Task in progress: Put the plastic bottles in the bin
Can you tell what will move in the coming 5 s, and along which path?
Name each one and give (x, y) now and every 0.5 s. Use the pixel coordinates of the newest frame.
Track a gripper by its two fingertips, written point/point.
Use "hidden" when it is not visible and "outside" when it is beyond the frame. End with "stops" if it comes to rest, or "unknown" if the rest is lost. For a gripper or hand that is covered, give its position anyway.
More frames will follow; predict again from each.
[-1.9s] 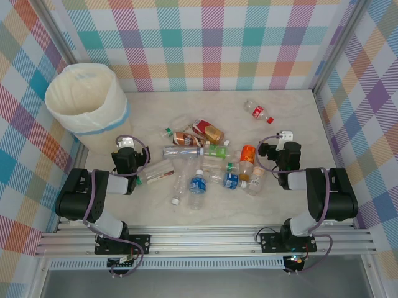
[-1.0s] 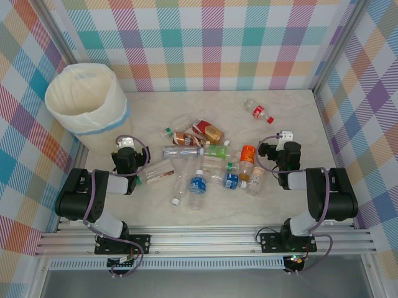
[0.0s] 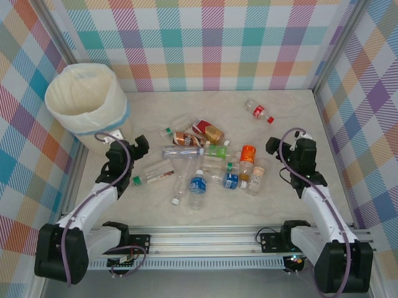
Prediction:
clear bottle with peach label: (256, 178) (256, 178) (256, 178) (255, 174) (235, 158) (206, 154) (197, 154) (190, 150) (162, 128) (115, 93) (93, 91)
robot's left gripper: (119, 147)/(140, 138) (139, 164)/(154, 152) (148, 165)/(162, 154) (153, 163)/(167, 153) (167, 153)/(178, 144) (188, 149)/(197, 144) (195, 149)/(200, 147) (188, 145)/(195, 143) (149, 119)/(160, 116) (87, 67)/(102, 59) (67, 81)/(78, 72)
robot's right gripper: (272, 140)/(291, 149) (254, 170)/(271, 183) (249, 181)/(264, 190) (255, 181)/(266, 186) (234, 169)/(244, 170) (199, 168)/(207, 167) (192, 168)/(199, 166) (196, 162)/(210, 157) (223, 151)/(244, 153) (226, 151)/(248, 154) (221, 151)/(243, 153)

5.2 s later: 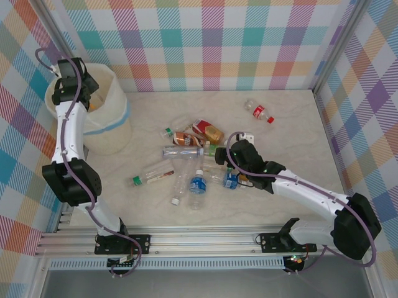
clear bottle with peach label: (91, 99) (104, 101) hidden hidden hidden hidden hidden hidden hidden hidden hidden
bottle with orange label: (246, 162) (246, 162) (246, 162) (246, 162) (246, 162) (246, 162) (247, 162) (250, 159) (244, 153) (219, 147) (197, 147)
robot's left gripper: (75, 90)/(86, 82) (100, 98)/(109, 90) (98, 97)/(112, 87) (94, 94)/(113, 81) (103, 89)/(117, 75) (138, 103)/(149, 94) (157, 133)/(167, 123) (159, 138)/(169, 129) (165, 139)/(175, 129) (181, 143)/(190, 135) (190, 143)/(199, 137)
robot's right gripper: (220, 151)/(242, 153) (219, 153)/(241, 154) (226, 157)/(249, 160) (242, 171)/(259, 176) (239, 174)/(252, 177) (240, 173)/(252, 176) (241, 173)/(251, 176) (246, 174)/(255, 176) (241, 165)/(249, 166) (212, 163)/(218, 162) (193, 163)/(198, 162)

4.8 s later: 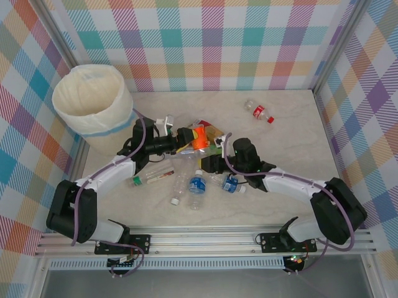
bottle with orange label: (201, 145) (193, 148) (191, 149) (186, 148) (175, 128) (142, 96) (101, 82) (100, 93) (105, 100) hidden hidden
robot's left gripper: (188, 143)/(197, 136) (191, 141)/(198, 137) (191, 141)/(196, 137) (186, 142)/(193, 138) (174, 127)/(182, 124) (133, 79)/(145, 75) (80, 72)/(94, 66) (76, 84)/(88, 77) (98, 98)/(108, 90) (97, 98)/(111, 86) (91, 93)/(108, 78)
robot's right gripper: (199, 162)/(204, 161) (191, 165)/(195, 164) (190, 166)/(195, 164) (198, 157)/(213, 152) (221, 154)/(242, 154) (227, 147)/(248, 149) (227, 147)/(248, 149) (228, 148)/(249, 151) (225, 147)/(246, 150) (229, 144)/(250, 148) (244, 130)/(265, 133)

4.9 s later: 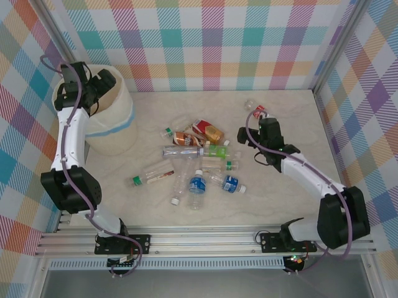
cola bottle with red cap: (257, 110) (257, 110) (257, 110) (257, 110) (258, 112) (256, 116) (241, 119) (226, 123) (211, 127) (196, 132) (188, 132)
robot's left gripper: (91, 93)/(107, 78) (103, 93)/(118, 78) (116, 102)/(128, 91) (118, 112)/(132, 102) (120, 115)/(134, 105) (127, 115)/(138, 105) (151, 119)/(161, 111) (175, 130)/(185, 122) (187, 131)/(196, 122) (191, 128)/(199, 120) (193, 127)/(198, 122)
robot's right gripper: (242, 132)/(264, 136) (254, 123)/(273, 122) (259, 122)/(275, 118) (259, 126)/(270, 121) (263, 124)/(268, 122) (263, 130)/(268, 129) (256, 135)/(261, 136) (231, 138)/(236, 139) (203, 144)/(207, 144) (192, 152)/(195, 151) (191, 152)/(194, 151)

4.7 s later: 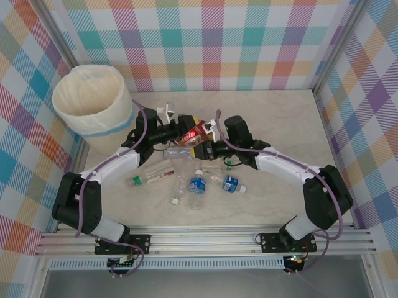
cola bottle with red cap: (190, 133) (186, 131) (183, 129) (179, 127) (127, 90) (93, 84) hidden hidden hidden hidden hidden
robot's left gripper: (193, 128)/(199, 122) (193, 127)/(198, 122) (192, 128)/(198, 123) (179, 118)/(188, 115) (106, 75)/(123, 70) (67, 79)/(82, 71) (76, 89)/(89, 82) (70, 102)/(92, 90) (68, 105)/(90, 89) (100, 118)/(123, 104) (150, 132)/(169, 126)
robot's right gripper: (191, 153)/(194, 152) (191, 151)/(195, 150) (197, 144)/(212, 140) (219, 136)/(239, 140) (222, 134)/(242, 138) (222, 135)/(242, 138) (221, 137)/(241, 140) (225, 139)/(246, 142) (233, 140)/(254, 145) (238, 147)/(259, 154) (240, 166)/(262, 171)

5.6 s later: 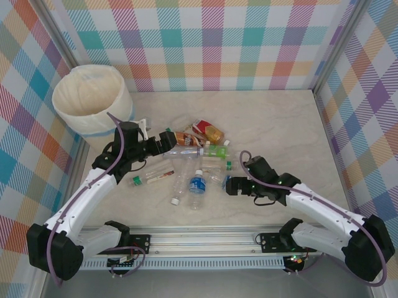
water bottle with blue label: (226, 183) (225, 182) (225, 182) (226, 181) (213, 164) (199, 149) (193, 146) (189, 145) (167, 134) (127, 114) (86, 93)
robot's left gripper: (158, 144)/(175, 138) (153, 148)/(171, 142) (153, 149)/(171, 143) (155, 149)/(172, 142) (170, 144)/(183, 140) (184, 145)/(195, 146) (187, 144)/(197, 146) (187, 141)/(195, 141) (163, 125)/(173, 123) (118, 87)/(132, 82) (64, 83)/(79, 74)
robot's right gripper: (229, 187)/(250, 187) (220, 191)/(237, 183) (218, 193)/(234, 186) (220, 193)/(233, 186) (211, 178)/(223, 172) (193, 164)/(204, 159) (186, 162)/(195, 157) (185, 163)/(195, 157) (192, 151)/(208, 142) (199, 144)/(219, 138) (201, 143)/(221, 138)

